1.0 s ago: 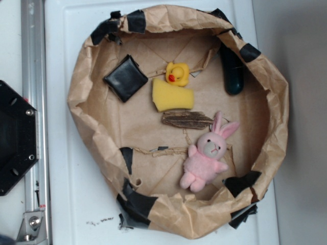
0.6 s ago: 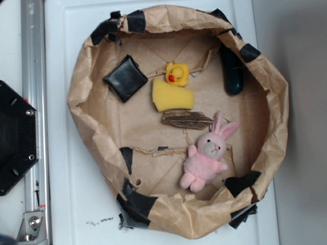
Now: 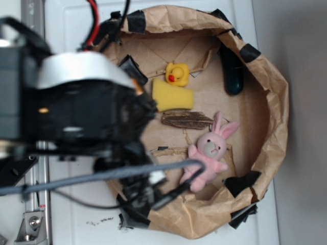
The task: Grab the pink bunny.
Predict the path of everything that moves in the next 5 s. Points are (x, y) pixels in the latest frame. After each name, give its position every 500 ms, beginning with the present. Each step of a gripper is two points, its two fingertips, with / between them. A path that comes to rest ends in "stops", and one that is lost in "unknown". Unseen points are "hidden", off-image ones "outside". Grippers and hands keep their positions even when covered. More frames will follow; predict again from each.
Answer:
pink plush bunny: (206, 155) (206, 155) (193, 155) (205, 155) stops
robot's right gripper: (117, 104)/(150, 155) (176, 121)/(217, 151) (160, 138)/(192, 162) (67, 109)/(80, 122) (133, 92)/(170, 116) (130, 88)/(176, 118) (131, 88)/(177, 117) (213, 111)/(255, 133) (179, 127)/(221, 154) (130, 128)/(171, 156) (173, 131)/(215, 158)

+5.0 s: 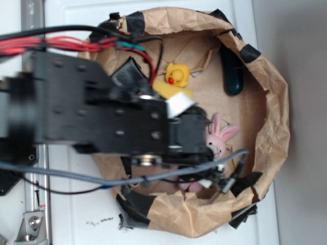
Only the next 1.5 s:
pink plush bunny: (206, 157) (206, 155) (203, 149) (173, 125)
robot's right gripper: (173, 131)/(215, 158) (195, 139)/(234, 167) (186, 128)/(217, 153) (166, 99)/(189, 122)

